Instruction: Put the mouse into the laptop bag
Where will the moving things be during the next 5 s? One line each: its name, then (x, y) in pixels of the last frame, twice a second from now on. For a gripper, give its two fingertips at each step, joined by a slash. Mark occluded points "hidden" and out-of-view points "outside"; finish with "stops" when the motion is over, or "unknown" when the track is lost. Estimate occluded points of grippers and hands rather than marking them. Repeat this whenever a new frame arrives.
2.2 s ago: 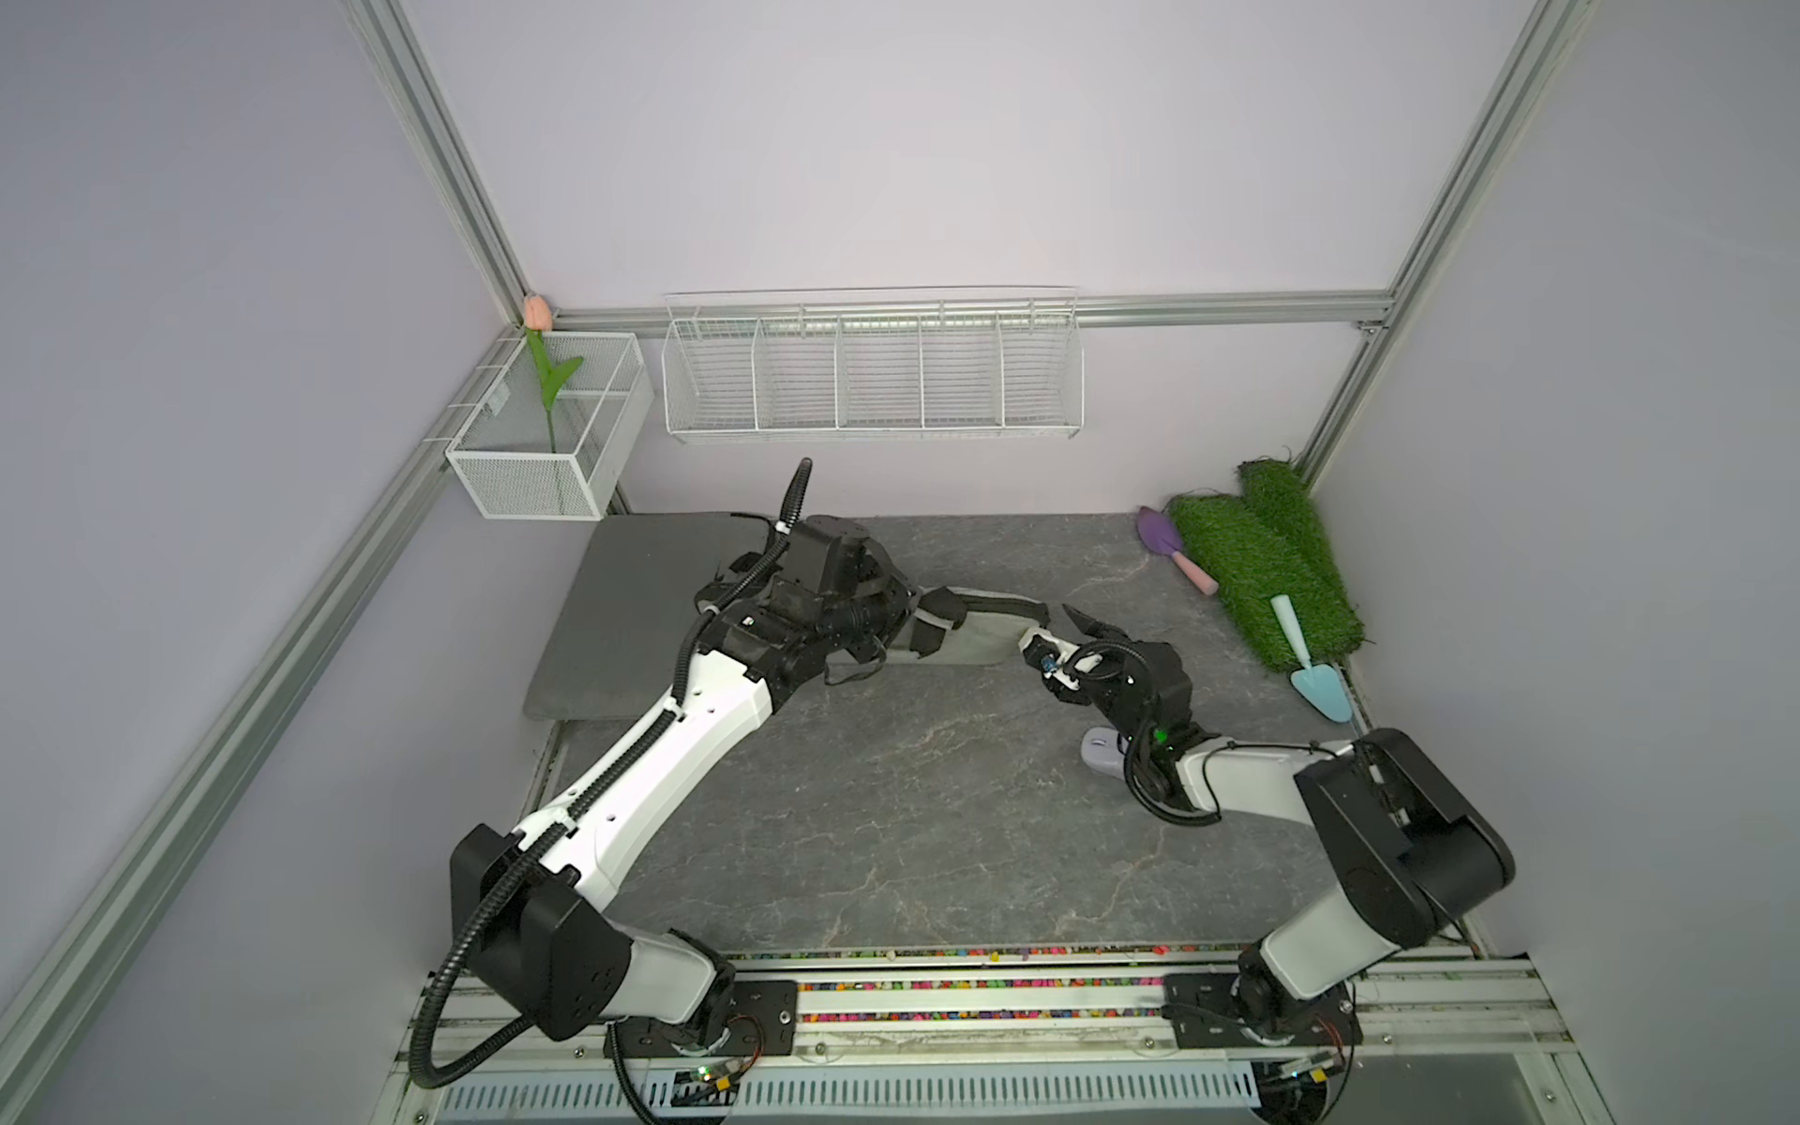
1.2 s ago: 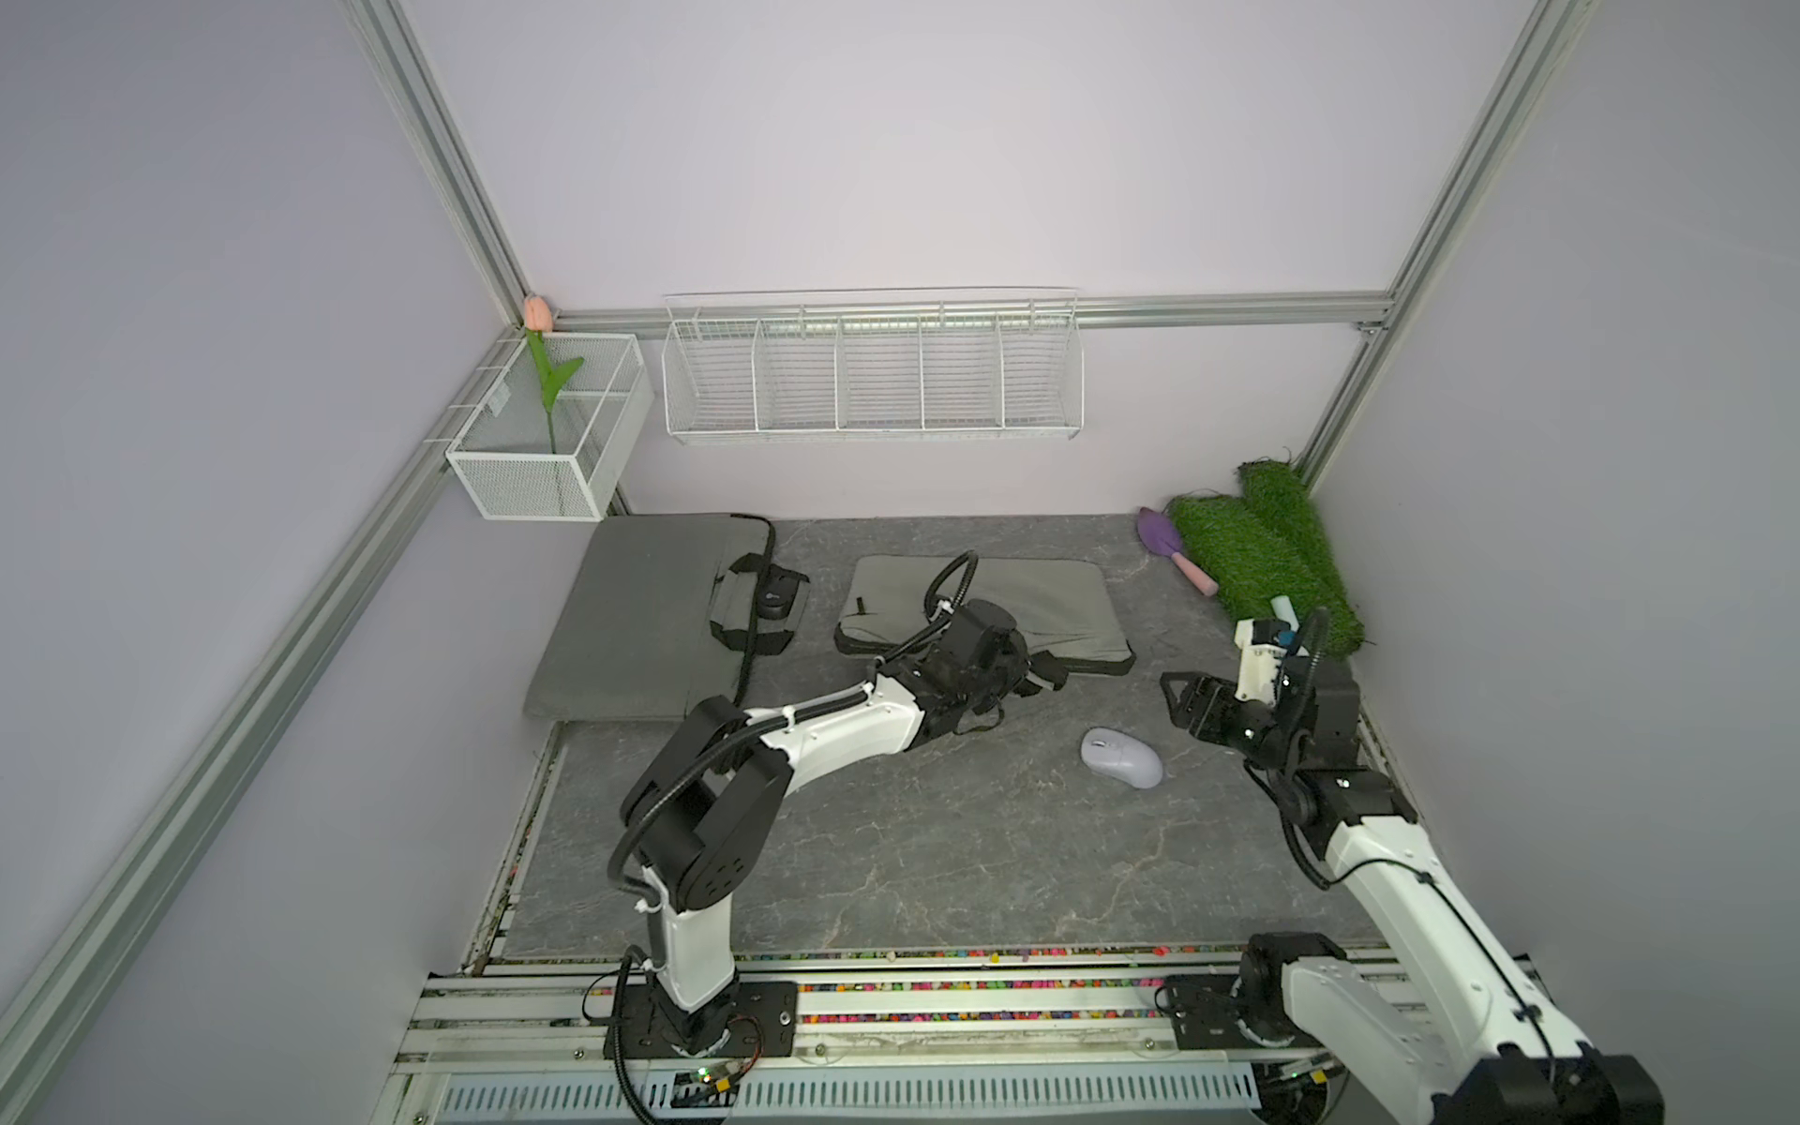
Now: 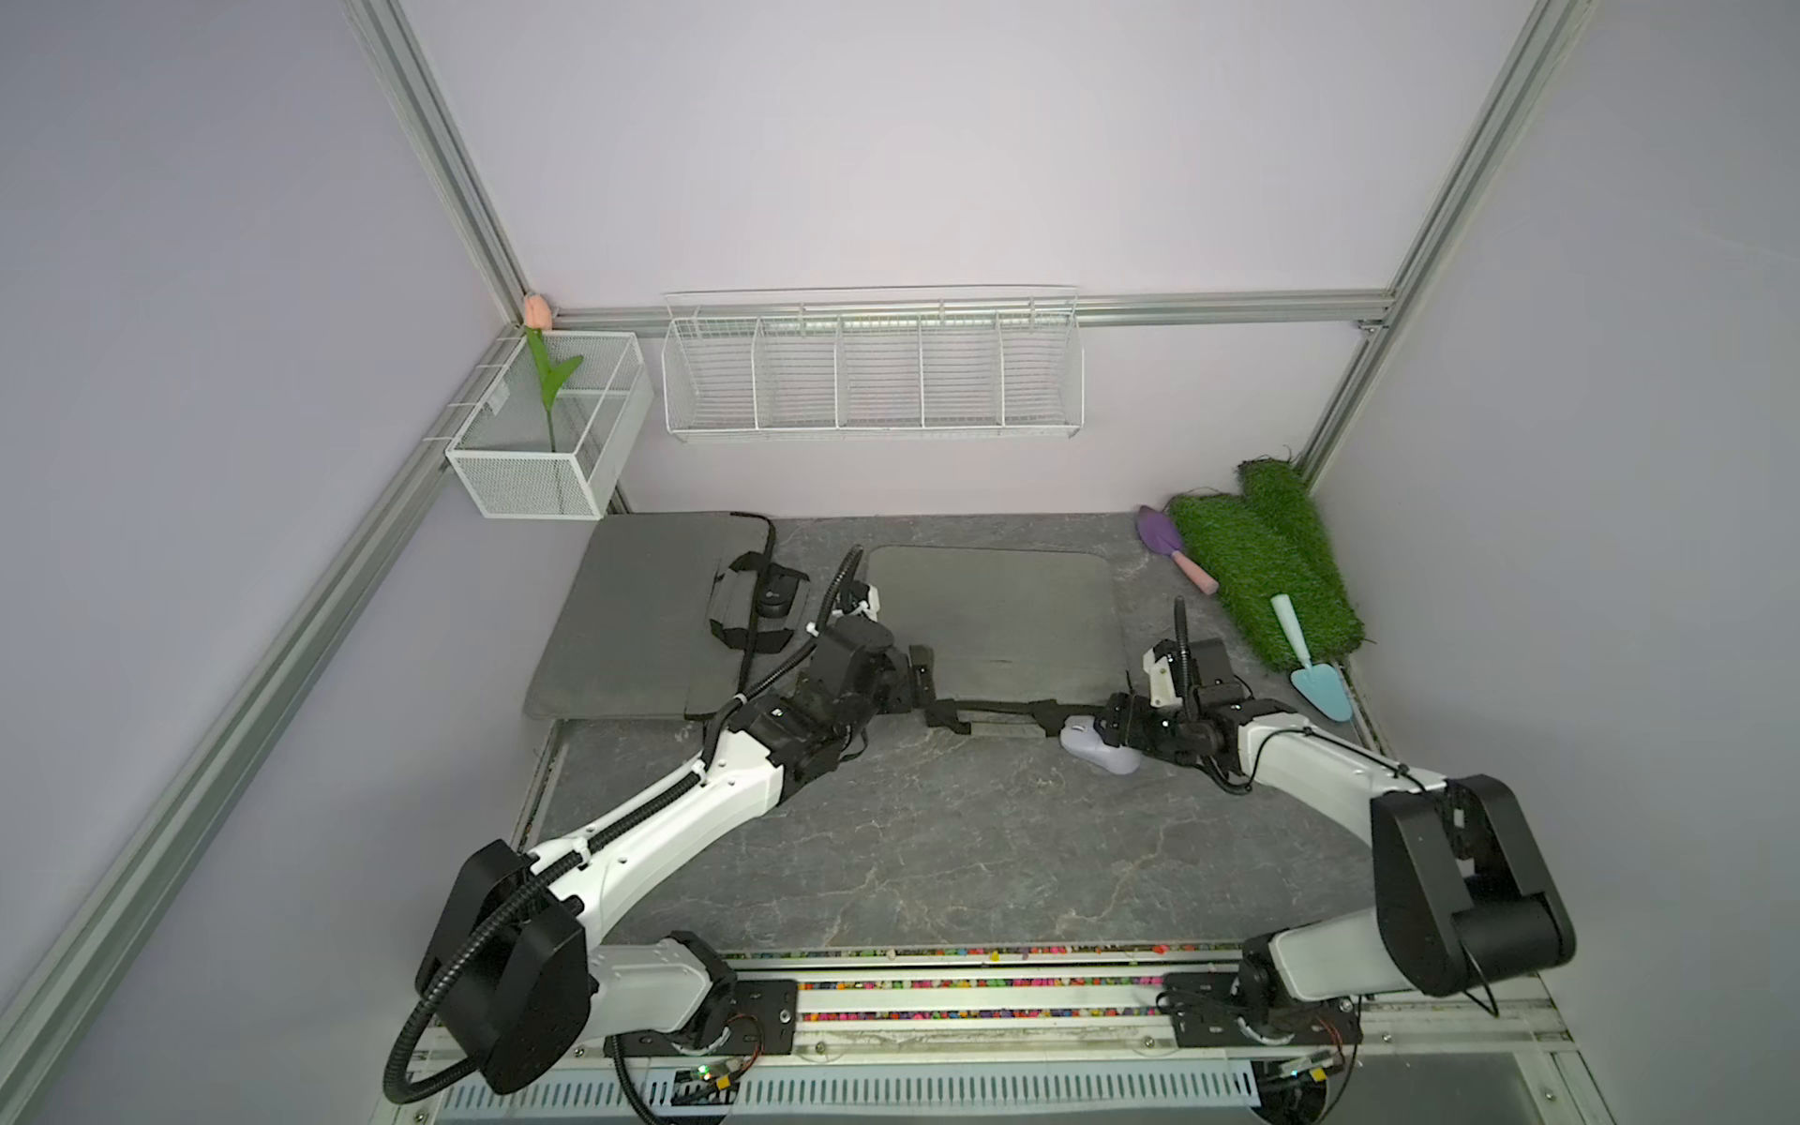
lavender computer mouse: (1100, 745) (1088, 755) (1069, 771) (1071, 774) (1074, 779) (1111, 768) stops
robot's left gripper: (863, 659)/(929, 655) (823, 661)/(884, 647) (863, 640)/(912, 625) (852, 654)/(902, 637) (889, 695)/(936, 679) (991, 702)/(1044, 698) (902, 720)/(968, 723) (882, 725)/(939, 713) (890, 726)/(939, 706) (910, 710)/(911, 710) (917, 693)/(930, 688)
robot's right gripper: (1096, 726)/(1145, 739) (1048, 727)/(1092, 731) (1048, 780)/(1096, 775) (1041, 775)/(1084, 767) (1054, 779)/(1094, 773) (1088, 774)/(1131, 771) stops

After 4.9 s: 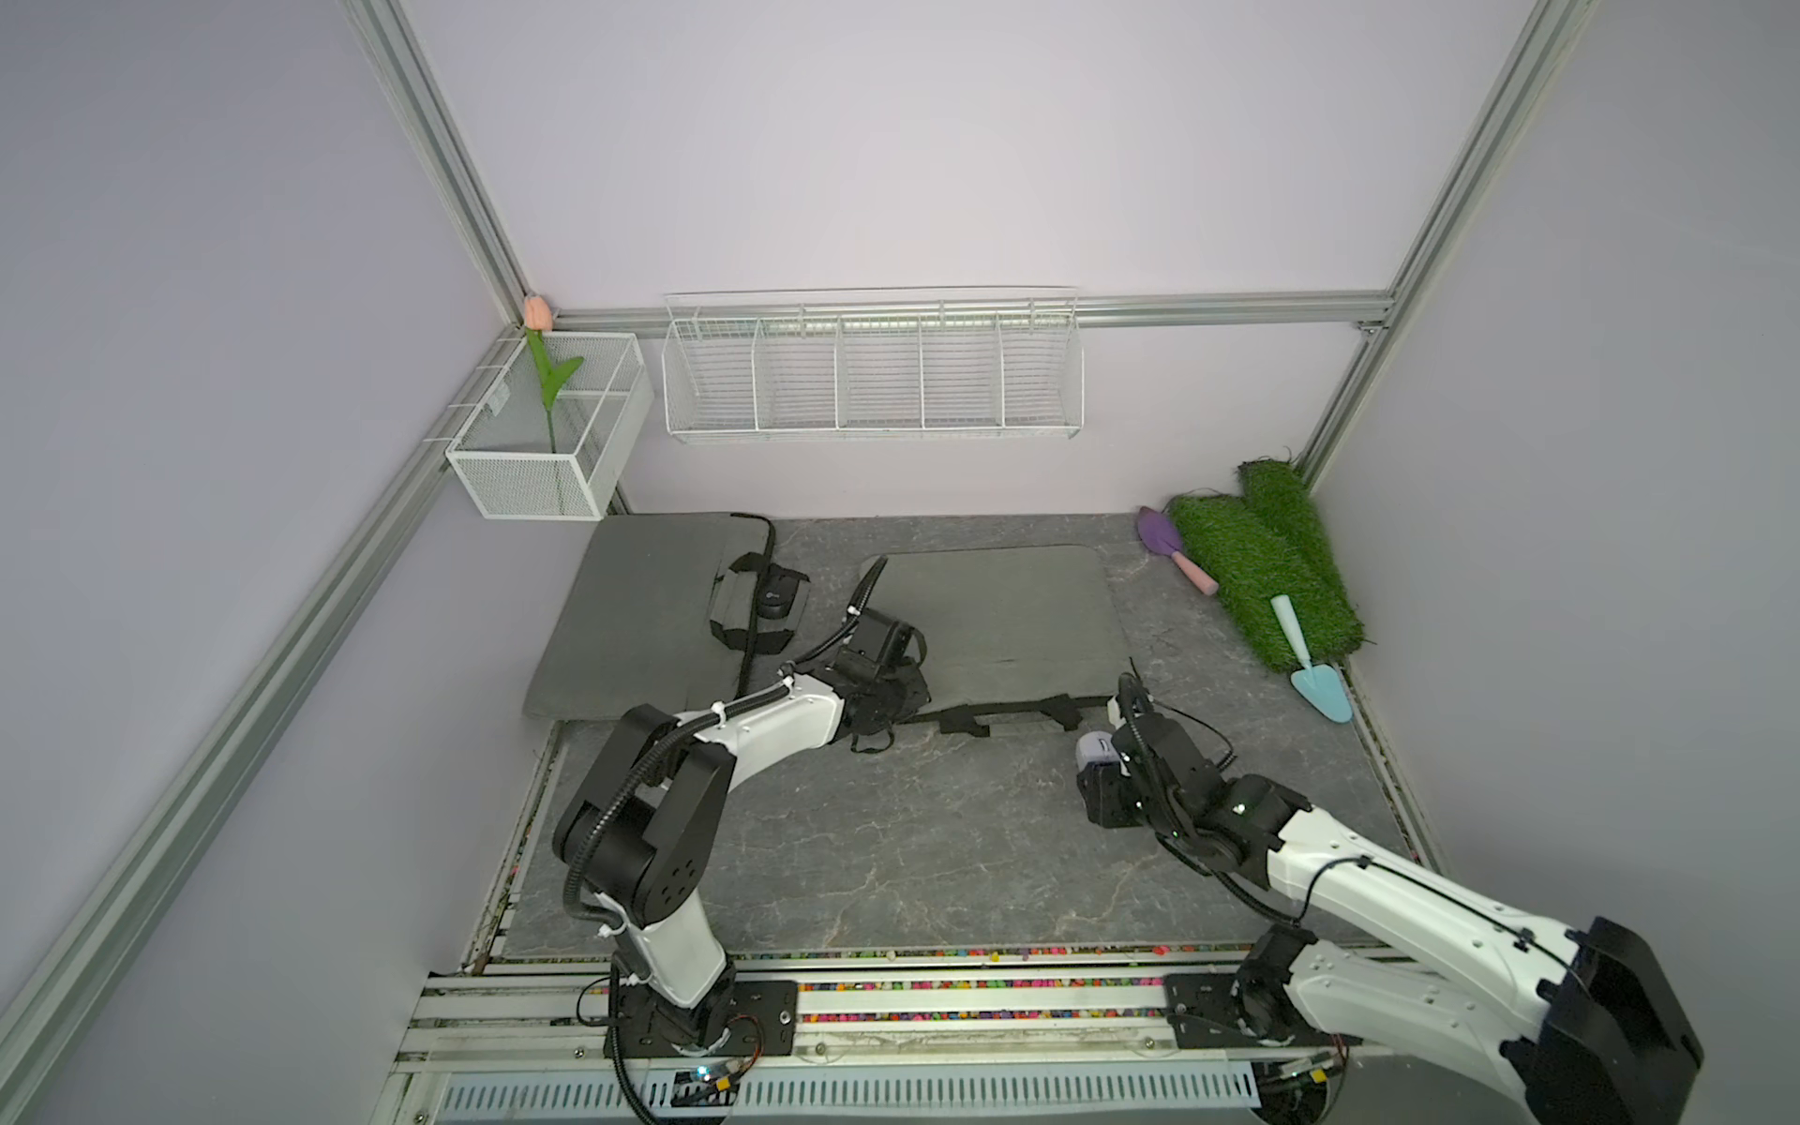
lavender computer mouse: (1105, 771) (1119, 759) (1138, 758) (1156, 757) (1153, 759) (1153, 759) (1153, 762) (1151, 764) (1113, 757) (1059, 742) (1030, 745)
grey laptop bag with black handles: (993, 630) (993, 630) (993, 629) (993, 627) (993, 627) (993, 624) (993, 624) (1006, 638) (1024, 653) (1035, 661) (1036, 662)
robot's left gripper: (913, 696)/(913, 696) (901, 705)/(959, 717) (1006, 735)/(1056, 767) (1024, 710)/(1063, 745) (1025, 722)/(1056, 753) (1034, 714)/(1063, 739) (1057, 730)/(1058, 730) (1124, 644)/(1125, 644) (1151, 615)/(1152, 615) (1164, 616)/(1165, 617) (1168, 620)/(1169, 620)
robot's right gripper: (1081, 780)/(1123, 777) (1093, 764)/(1134, 765) (1120, 757)/(1159, 763) (1134, 757)/(1171, 765) (1131, 759)/(1168, 767) (1131, 760)/(1167, 768) (1131, 761)/(1167, 768) (1133, 769)/(1169, 775) (1105, 744)/(1136, 754) (1031, 727)/(1061, 738) (1004, 724)/(1032, 736)

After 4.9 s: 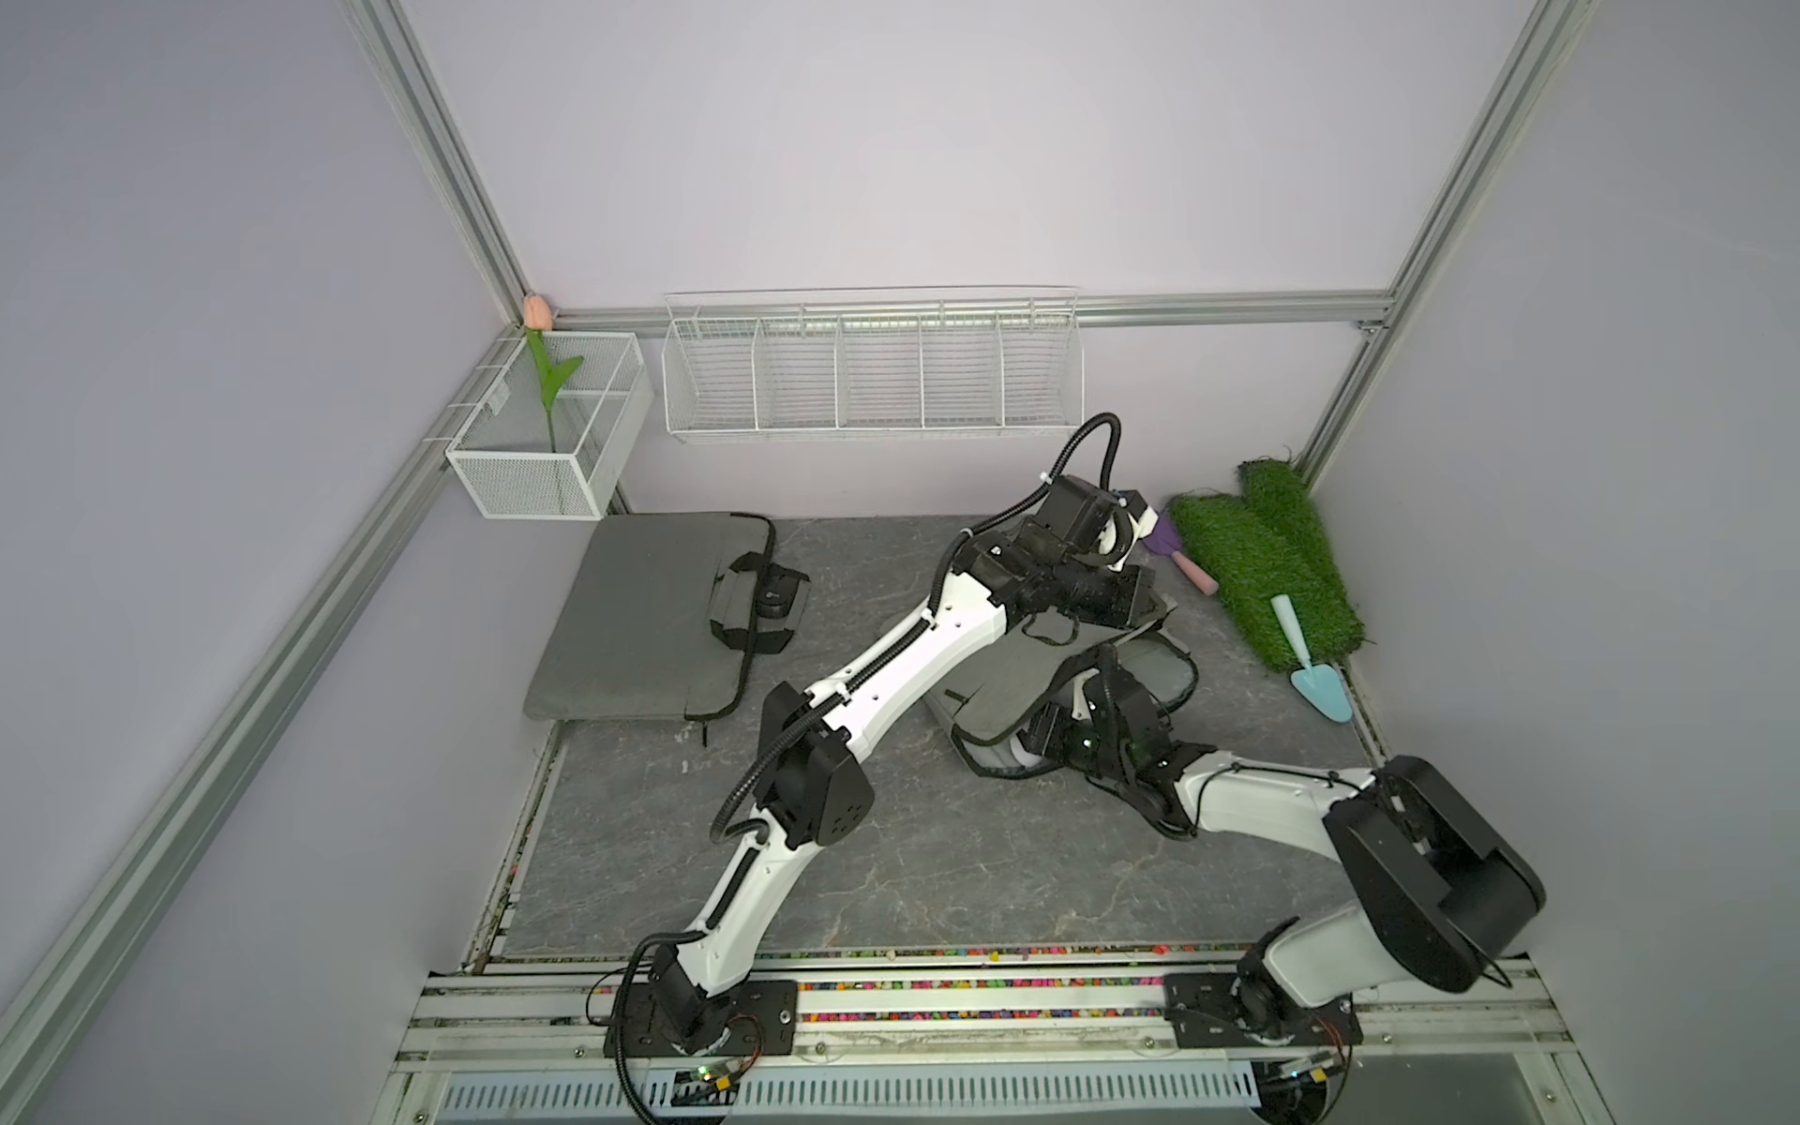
lavender computer mouse: (1035, 742) (1015, 751) (1018, 745) (1002, 722) (992, 717) (994, 716) (983, 710) stops
robot's right gripper: (1011, 719)/(1040, 729) (997, 721)/(1030, 734) (1038, 716)/(1066, 724) (1018, 677)/(1049, 683) (996, 678)/(1023, 683) (1023, 708)/(1045, 711) (1015, 716)/(1038, 720) (958, 725)/(982, 725) (1009, 707)/(1033, 710) (971, 702)/(992, 704) (979, 713)/(1003, 713)

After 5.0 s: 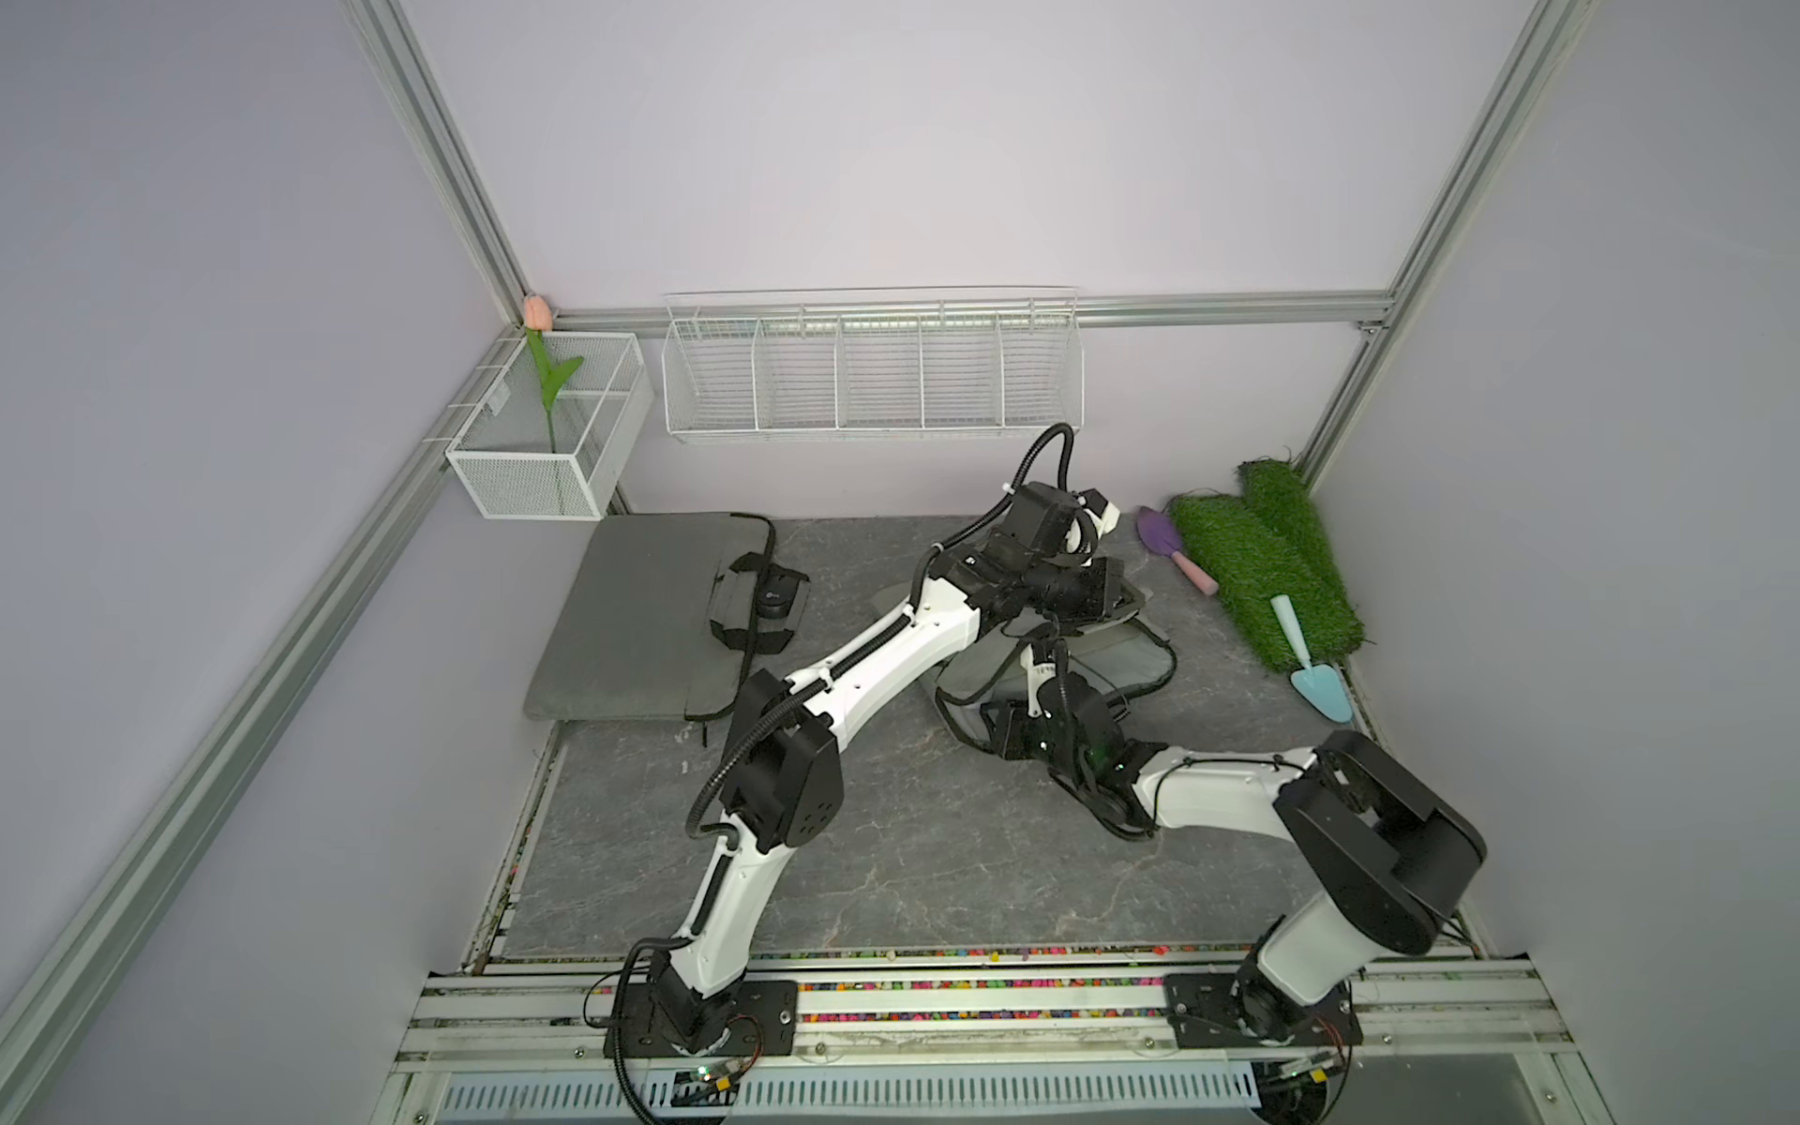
grey laptop bag with black handles: (1024, 644) (1027, 644) (1027, 642) (1026, 640) (1023, 639) (1018, 640) (1013, 640) (1007, 640) (994, 636) (980, 632) (972, 630)
robot's left gripper: (1146, 604)/(1147, 604) (1131, 601)/(1162, 599) (1035, 545)/(1083, 538) (989, 607)/(1033, 595) (1022, 706)/(1068, 700) (936, 691)/(975, 677) (936, 691)/(974, 677) (936, 692)/(974, 678) (936, 694)/(973, 682) (938, 679)/(988, 666) (974, 768)/(1017, 747)
robot's right gripper: (981, 709)/(1005, 708) (1012, 686)/(1042, 686) (1116, 732)/(1162, 745) (1200, 663)/(1233, 710) (1193, 638)/(1207, 686) (1153, 634)/(1166, 677) (1126, 647)/(1143, 682) (1101, 681)/(1128, 706) (1103, 692)/(1139, 717) (1073, 690)/(1102, 706) (1036, 717)/(1062, 727)

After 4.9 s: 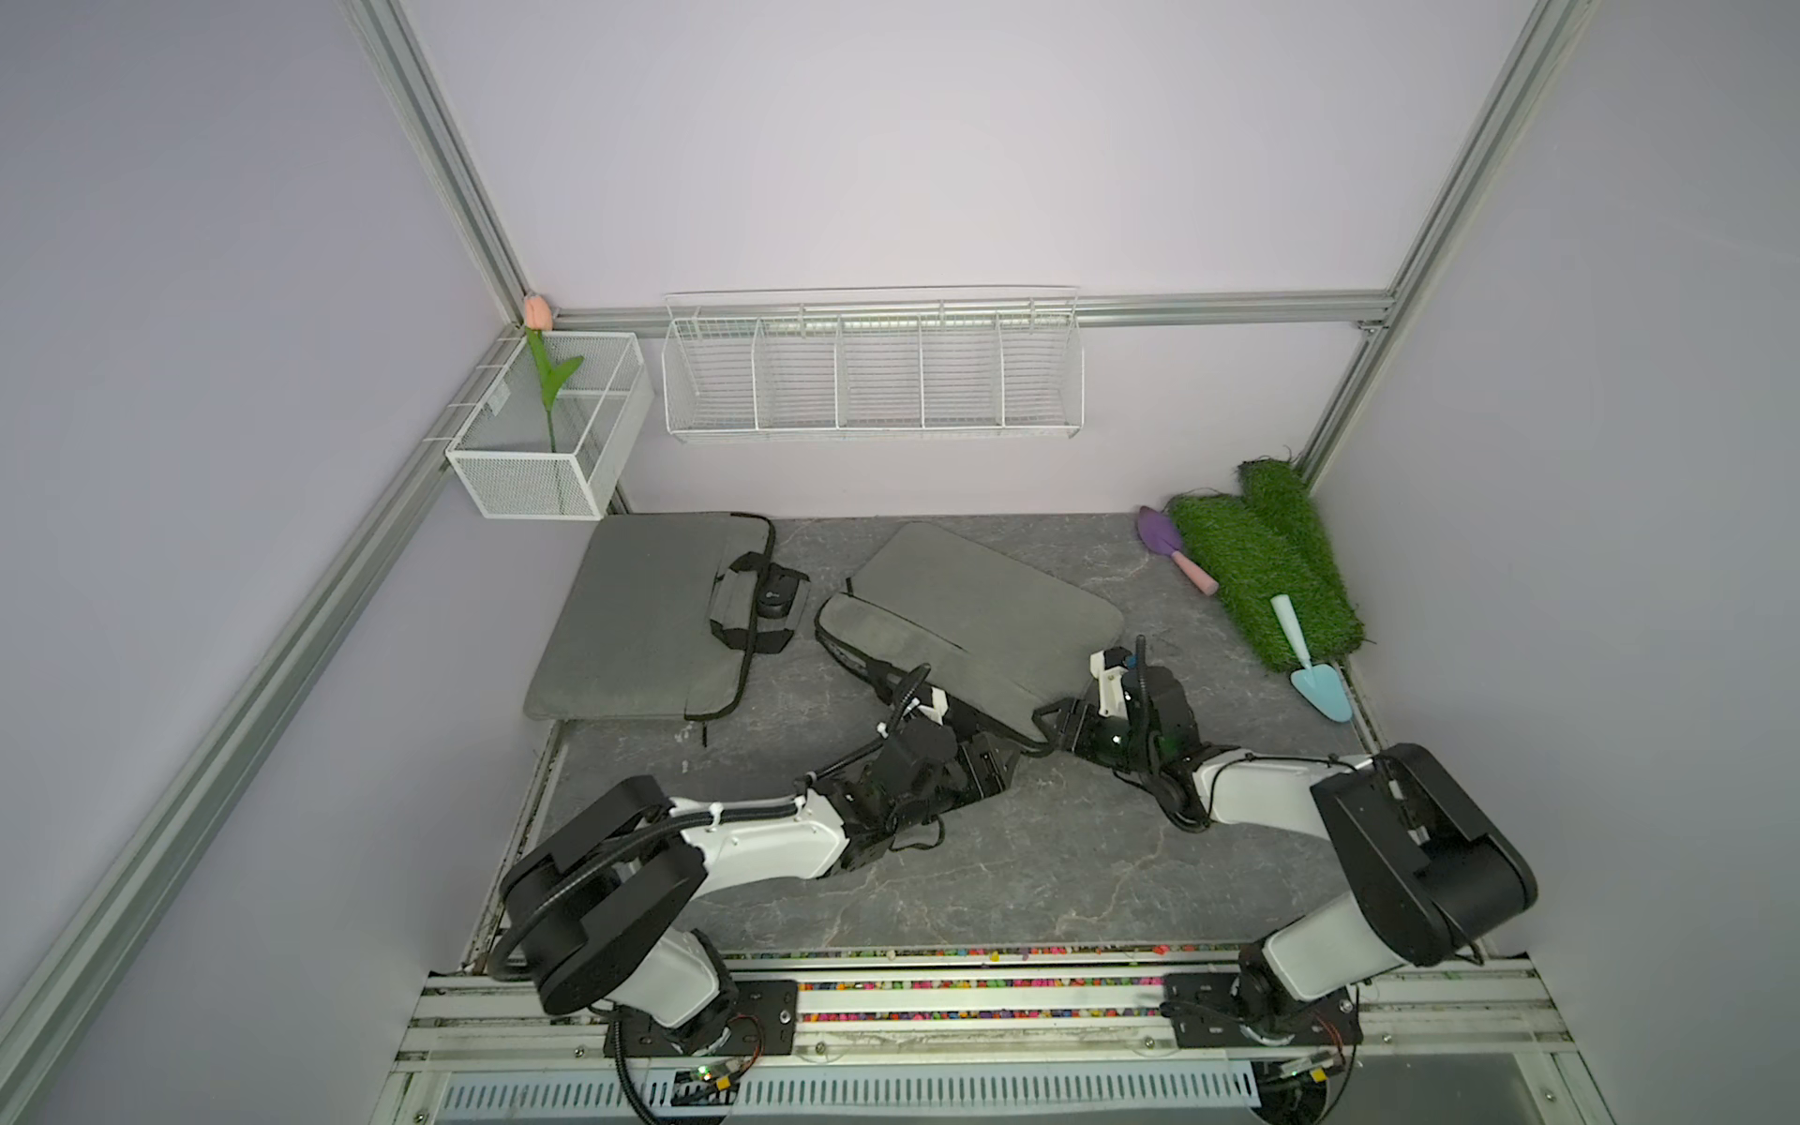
robot's left gripper: (971, 769)/(1016, 751) (984, 747)/(1017, 720) (976, 749)/(1002, 719) (988, 719)/(1005, 695) (990, 711)/(992, 709) (990, 699)/(992, 697) stops
robot's right gripper: (1034, 715)/(1062, 726) (1041, 726)/(1050, 730) (1045, 707)/(1050, 709) (1047, 717)/(1052, 719) (1028, 715)/(1057, 722) (1026, 725)/(1054, 721) (1031, 744)/(1059, 736) (1009, 750)/(1028, 743) (1018, 746)/(1029, 742) (1032, 744)/(1043, 739) (1040, 747)/(1045, 745)

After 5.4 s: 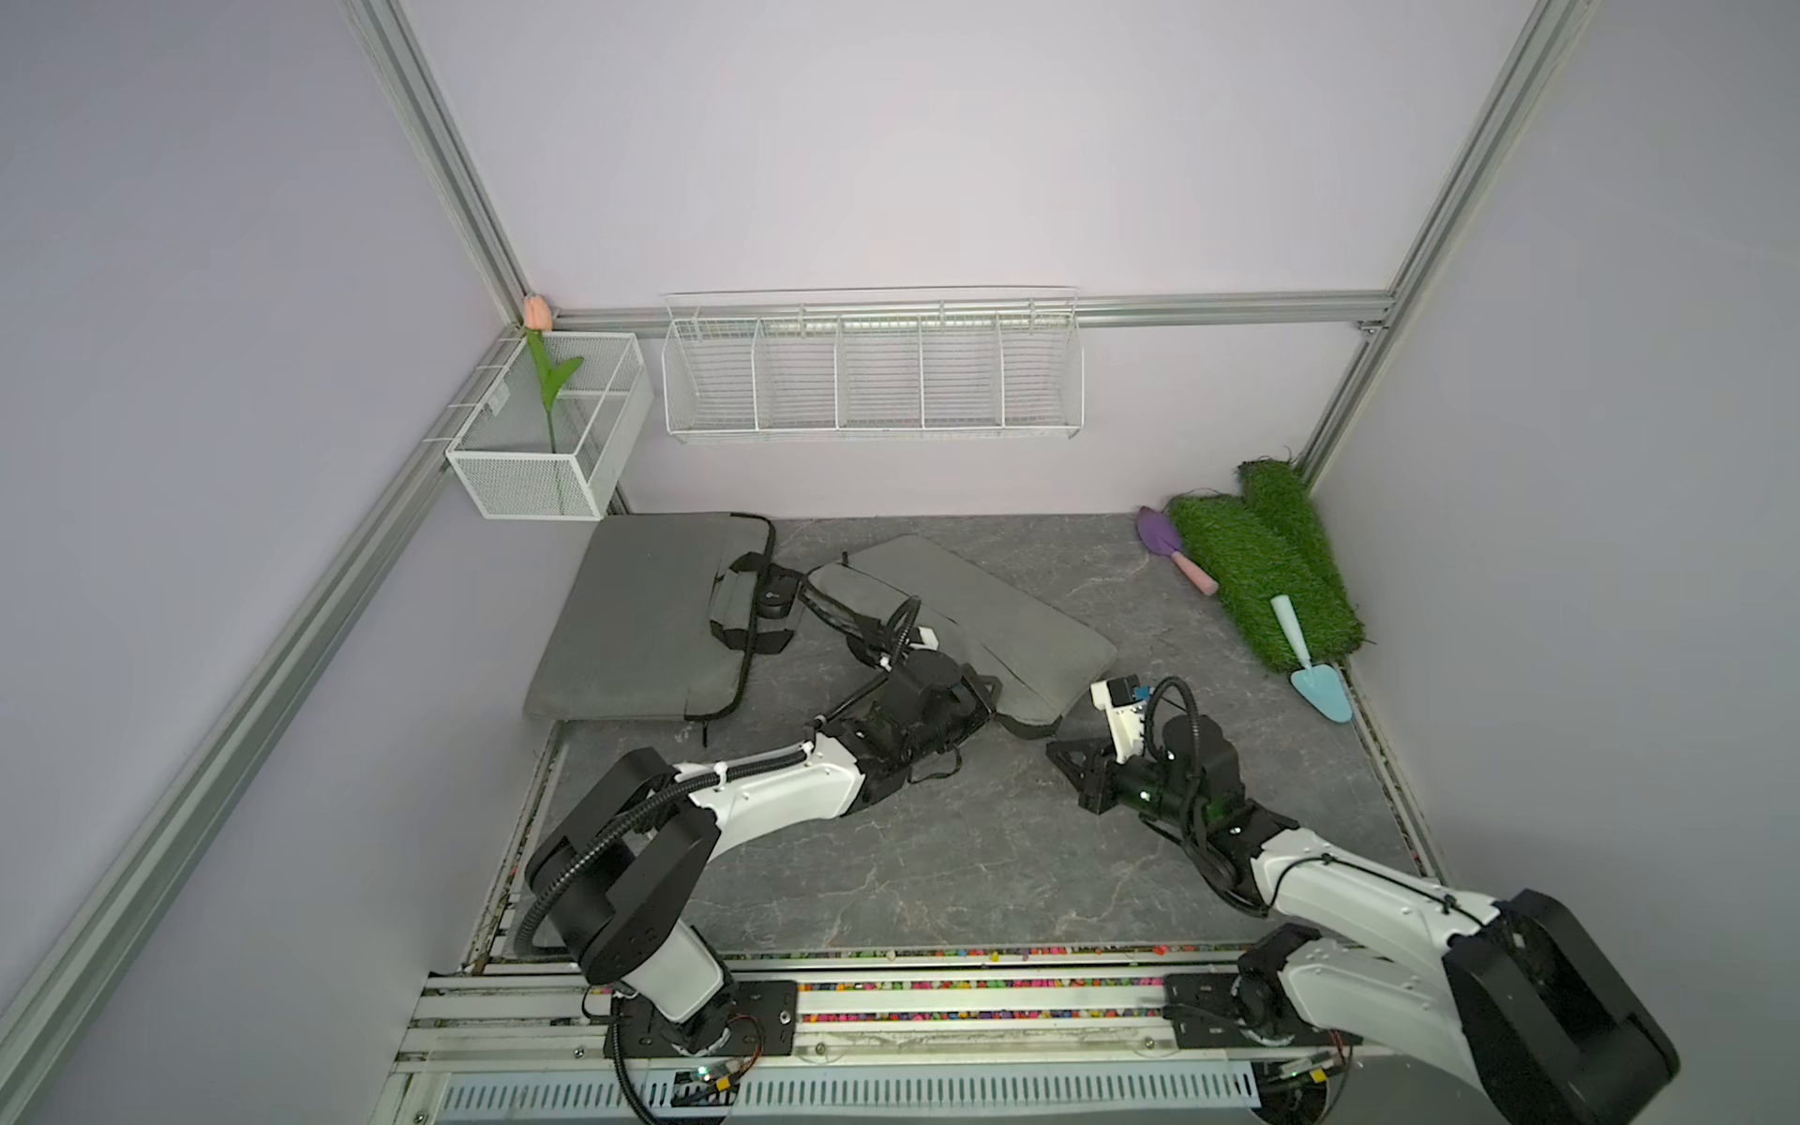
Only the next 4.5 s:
grey laptop bag with black handles: (962, 633) (996, 631) (1002, 634) (1015, 638) (1036, 641) (1039, 643) (1047, 652) (1046, 660) (1015, 655) (1010, 672)
robot's left gripper: (994, 686)/(996, 684) (1036, 692)/(1038, 690) (1000, 704)/(1038, 677) (903, 711)/(931, 681) (854, 597)/(884, 562) (901, 638)/(931, 610) (942, 641)/(958, 625) (953, 633)/(957, 629) (906, 646)/(909, 641) (899, 650)/(908, 640)
robot's right gripper: (1046, 750)/(1048, 749) (1035, 758)/(1037, 757) (1027, 754)/(1030, 754) (1080, 745)/(1082, 745) (1145, 746)/(1147, 747) (1149, 742)/(1152, 744) (1128, 758)/(1131, 759) (1106, 768)/(1109, 769) (1133, 747)/(1136, 748) (1094, 759)/(1097, 759)

